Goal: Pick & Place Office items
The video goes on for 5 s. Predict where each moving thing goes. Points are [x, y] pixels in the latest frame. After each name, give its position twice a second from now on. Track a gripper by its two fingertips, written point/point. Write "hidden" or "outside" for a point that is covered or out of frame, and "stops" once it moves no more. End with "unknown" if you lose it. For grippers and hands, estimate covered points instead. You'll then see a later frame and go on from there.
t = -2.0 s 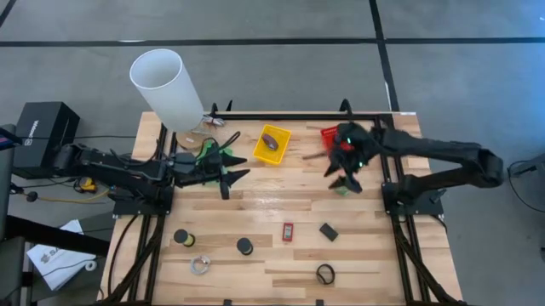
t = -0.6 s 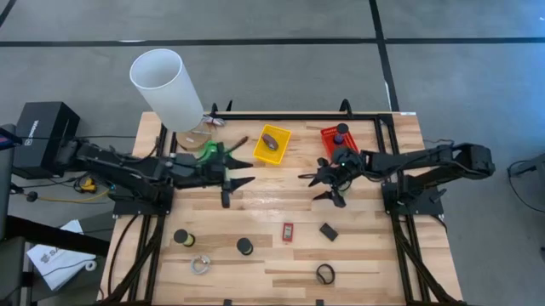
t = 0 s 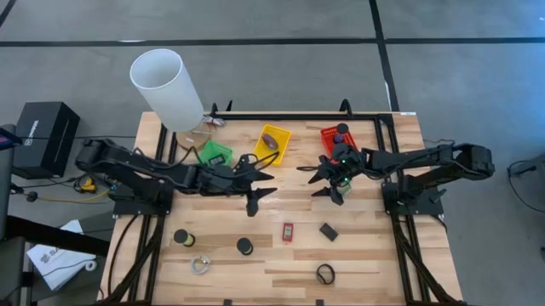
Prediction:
small red box: [288, 232] [288, 232] [288, 232] [287, 233] [285, 234] [272, 221] stops
robot's left gripper: [274, 178]/[276, 188] [284, 188]/[284, 199] [283, 187]/[283, 198] [282, 188]/[283, 199] [282, 188]/[282, 199] [282, 188]/[282, 199] [269, 197]/[269, 207] [272, 186]/[269, 200] [277, 210]/[268, 222] [277, 214]/[269, 225] [275, 214]/[270, 221]
robot's right gripper: [311, 195]/[308, 184] [312, 209]/[308, 199] [305, 217]/[304, 217] [294, 230]/[294, 230] [291, 239]/[291, 239] [278, 222]/[278, 222] [283, 208]/[283, 208] [306, 194]/[306, 194] [310, 192]/[310, 192] stops

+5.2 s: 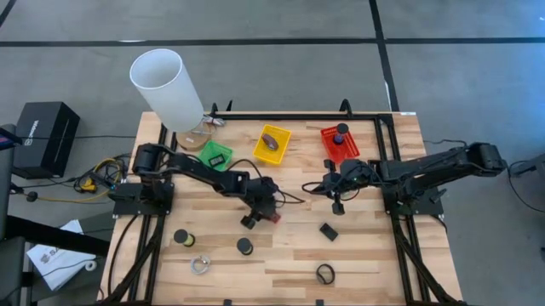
small red box: [272, 216] [251, 183] [216, 159] [206, 159] hidden hidden hidden [204, 168] stops
robot's left gripper: [274, 211]/[270, 219] [249, 172]/[249, 181] [207, 152]/[212, 158] [206, 157]/[212, 163] [220, 156]/[226, 164] [235, 190]/[237, 201] [226, 210]/[227, 222] [206, 246]/[211, 255] [195, 254]/[199, 264] [194, 253]/[197, 264] [194, 250]/[197, 259]

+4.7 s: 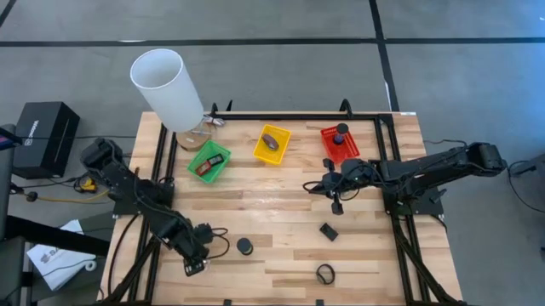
black-capped yellow-green bottle: [245, 247] [245, 247] [242, 250] [237, 256] stops
robot's left gripper: [194, 251]/[197, 261] [206, 243]/[208, 252] [212, 255]/[210, 265] [214, 247]/[213, 257] [201, 249]/[201, 259] [205, 251]/[203, 261] [206, 255]/[205, 260] [206, 257]/[206, 259] [207, 254]/[207, 254] [212, 231]/[212, 232] [241, 161]/[241, 162]

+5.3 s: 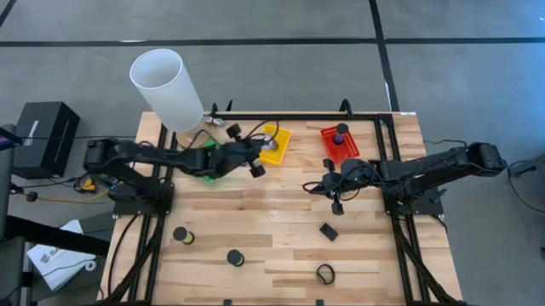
coiled white cable: [268, 143] [268, 147] [268, 148] [268, 149] [269, 150] [270, 151] stops
robot's left gripper: [263, 140]/[263, 141] [263, 145]/[263, 146] [262, 142]/[265, 148] [262, 141]/[266, 149] [263, 141]/[267, 148] [264, 141]/[268, 148] [265, 142]/[269, 148] [275, 152]/[278, 159] [287, 171]/[287, 179] [290, 182]/[290, 190] [293, 183]/[292, 191]
robot's right gripper: [309, 193]/[309, 193] [309, 193]/[309, 193] [309, 193]/[309, 193] [309, 193]/[309, 193] [308, 185]/[308, 182] [312, 191]/[311, 180] [322, 192]/[322, 182] [323, 191]/[325, 182] [322, 194]/[323, 185] [321, 214]/[321, 204] [325, 229]/[323, 219]

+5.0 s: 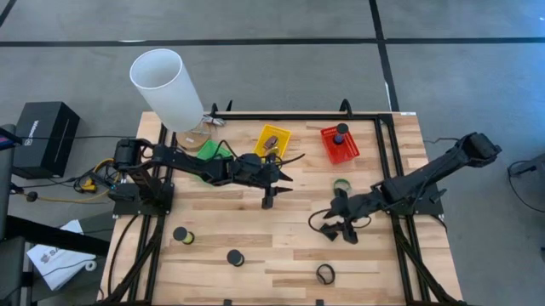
black-capped yellow-green bottle: [236, 258] [236, 258] [236, 258] [236, 258] [236, 258] [236, 258] [236, 258] [236, 258] [256, 227] [275, 196] [292, 179]
robot's left gripper: [292, 182]/[292, 190] [287, 193]/[285, 203] [265, 226]/[258, 241] [252, 238]/[247, 253] [243, 244]/[239, 260] [240, 246]/[235, 264] [243, 248]/[238, 267] [243, 249]/[238, 266] [250, 240]/[248, 254] [279, 189]/[280, 202] [299, 172]/[302, 183]
robot's right gripper: [326, 229]/[324, 219] [305, 234]/[301, 219] [286, 234]/[283, 220] [283, 236]/[281, 221] [285, 235]/[282, 220] [283, 234]/[280, 220] [283, 234]/[280, 220] [283, 234]/[280, 220] [289, 233]/[286, 219] [324, 209]/[323, 194] [327, 195]/[328, 181]

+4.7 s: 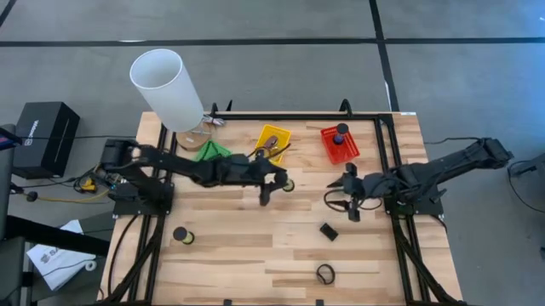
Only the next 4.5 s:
black-capped yellow-green bottle: [284, 181] [299, 176] stops
robot's left gripper: [286, 173]/[288, 184] [302, 168]/[305, 178] [300, 168]/[304, 179] [300, 156]/[302, 171] [276, 151]/[278, 167] [255, 153]/[257, 169] [246, 152]/[248, 168] stops
robot's right gripper: [328, 202]/[327, 188] [327, 195]/[328, 181] [325, 196]/[325, 183] [318, 197]/[319, 184] [313, 194]/[315, 182] [316, 183]/[319, 170] [317, 170]/[321, 159] [315, 174]/[319, 163] [307, 177]/[310, 164] [307, 165]/[311, 153]

